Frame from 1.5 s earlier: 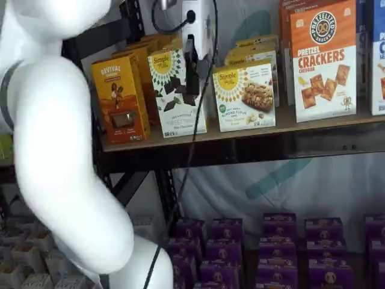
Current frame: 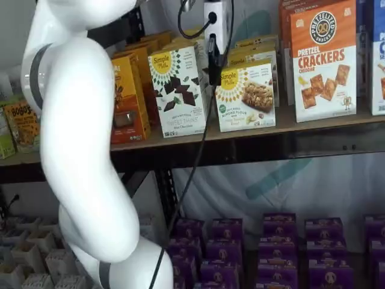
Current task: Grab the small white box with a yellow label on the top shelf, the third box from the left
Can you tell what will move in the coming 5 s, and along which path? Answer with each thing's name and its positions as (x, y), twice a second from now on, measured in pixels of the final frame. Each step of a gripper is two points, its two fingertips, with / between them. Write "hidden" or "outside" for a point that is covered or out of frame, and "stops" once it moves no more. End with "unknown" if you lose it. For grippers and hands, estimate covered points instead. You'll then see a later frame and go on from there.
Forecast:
white and yellow almond flour bar box: (244, 96) (244, 96) (244, 96) (244, 96) (244, 97) (244, 97) (244, 97) (244, 97) (242, 98) (237, 99) (230, 101)
gripper: (216, 83)/(222, 65) (221, 89)/(226, 70) (224, 92)/(229, 77) (225, 96)/(230, 82) (225, 97)/(229, 85) (225, 96)/(229, 85) (226, 95)/(229, 87) (224, 95)/(227, 88) (224, 94)/(226, 88) (220, 94)/(223, 88) (211, 94)/(213, 89)

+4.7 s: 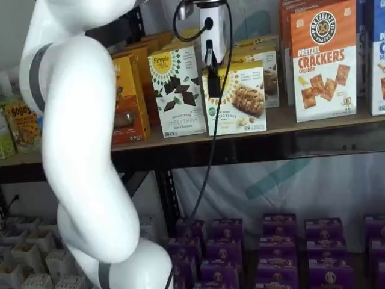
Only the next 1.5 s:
white and yellow almond flour bar box: (235, 99) (227, 103) (222, 108) (219, 112)
gripper: (216, 94)/(219, 89) (207, 96)/(210, 91) (201, 102)/(204, 97) unknown

